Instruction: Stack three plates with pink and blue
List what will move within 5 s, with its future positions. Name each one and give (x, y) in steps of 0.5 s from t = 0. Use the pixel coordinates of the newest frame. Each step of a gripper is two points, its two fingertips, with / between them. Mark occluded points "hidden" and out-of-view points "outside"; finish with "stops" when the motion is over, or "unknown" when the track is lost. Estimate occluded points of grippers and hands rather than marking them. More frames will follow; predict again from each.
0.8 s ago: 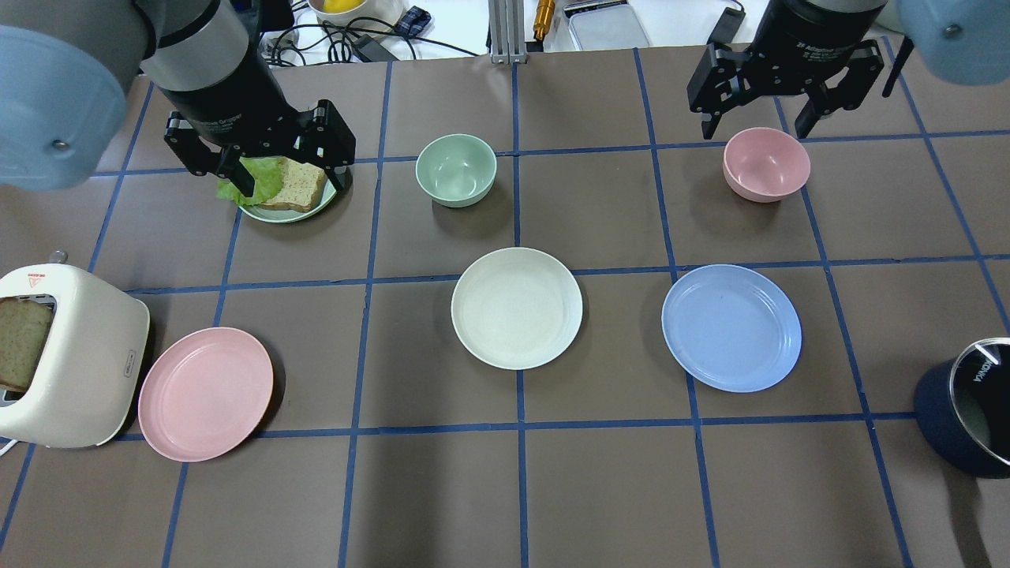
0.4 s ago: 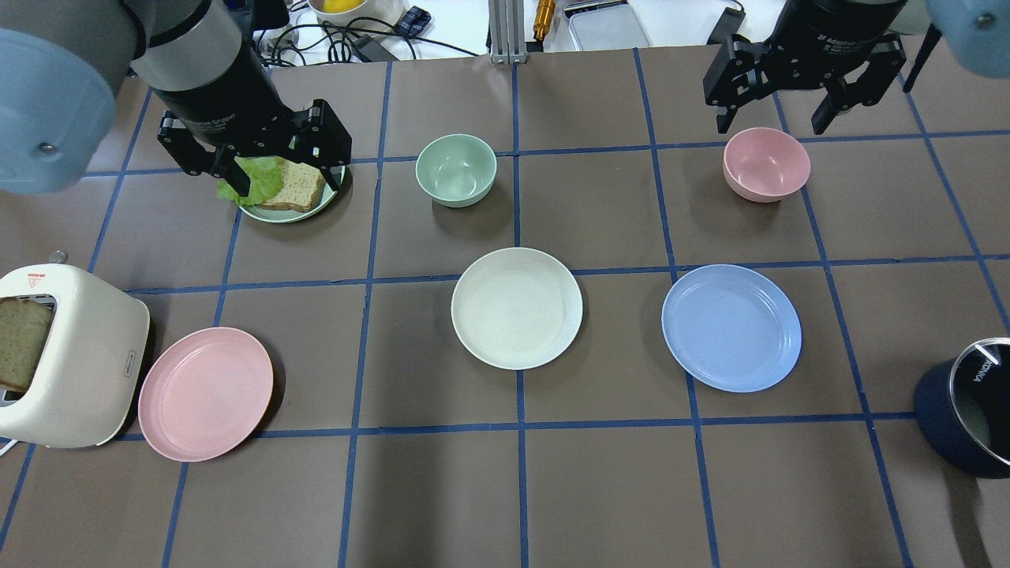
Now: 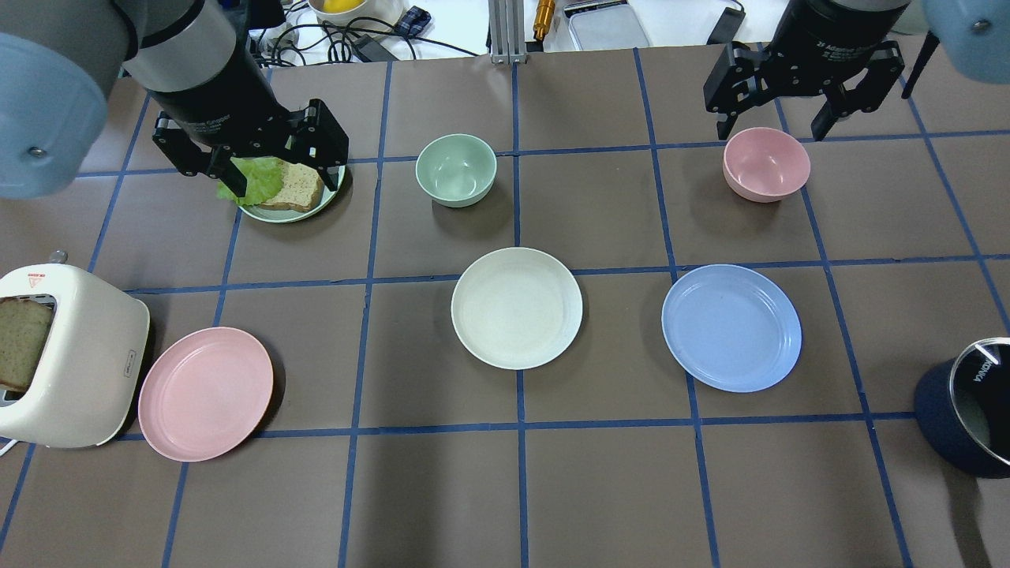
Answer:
pink plate: (205, 393) (205, 393) (205, 393) (205, 393) (209, 388) (215, 381) (222, 373) (272, 350) (330, 324) (387, 297) (496, 289)
blue plate: (731, 327) (731, 327) (731, 327) (731, 327) (730, 327) (728, 327) (726, 327) (731, 318) (736, 307) (742, 297) (746, 285)
robot's left gripper: (247, 190)/(331, 184) (246, 209)/(328, 204) (211, 292)/(286, 286) (224, 372)/(287, 363) (244, 394)/(289, 388) (269, 393)/(275, 393) (281, 372)/(283, 372) (303, 336)/(306, 336) (378, 297)/(381, 297) (485, 281)/(487, 281) (562, 281)/(565, 281)
robot's right gripper: (723, 136)/(810, 137) (748, 197)/(824, 197) (771, 266)/(840, 268) (762, 307)/(828, 311) (774, 332)/(836, 338) (769, 334)/(826, 343) (772, 337)/(799, 341) (785, 338)/(789, 339) (796, 322)/(800, 322) (813, 291)/(816, 291) (815, 285)/(818, 286)

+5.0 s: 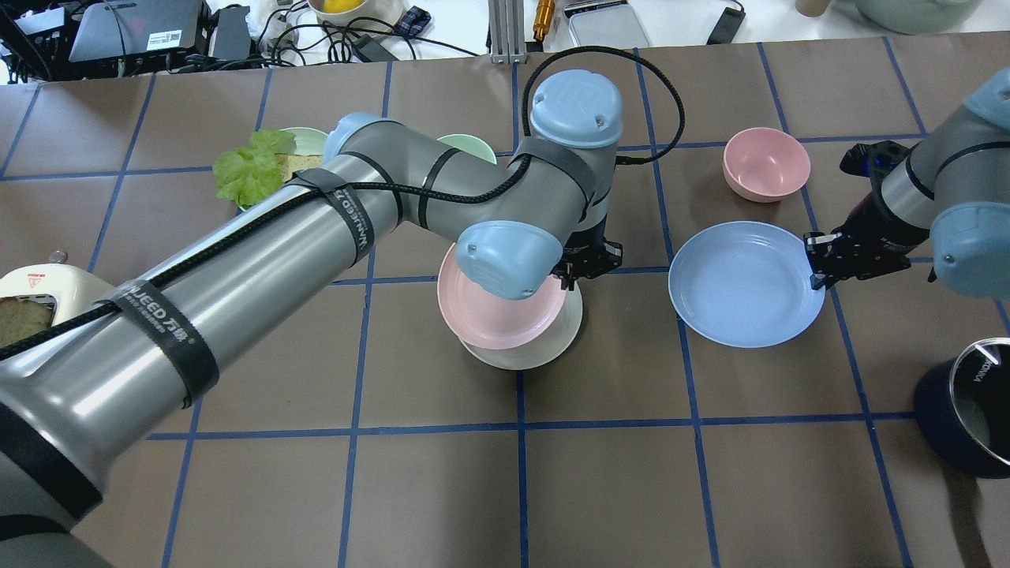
pink plate: (502, 289) (522, 305) stops
blue plate: (746, 284) (748, 277) (738, 270) (649, 269) (565, 269) (541, 280) (529, 297) (529, 298) (527, 301) (519, 305) (519, 305)
robot's left gripper: (564, 282)/(566, 282) (567, 293)/(582, 295) (502, 252)/(564, 255) (386, 207)/(453, 206) (303, 197)/(381, 192) (286, 200)/(368, 194) stops
robot's right gripper: (815, 285)/(818, 286) (820, 277)/(823, 278) (802, 270)/(805, 270) (720, 268)/(724, 269) (631, 275)/(634, 276) (604, 285)/(607, 286) (593, 304)/(596, 305) (592, 307)/(595, 308) (588, 308)/(594, 310) (570, 290)/(607, 302) (612, 238)/(674, 244)

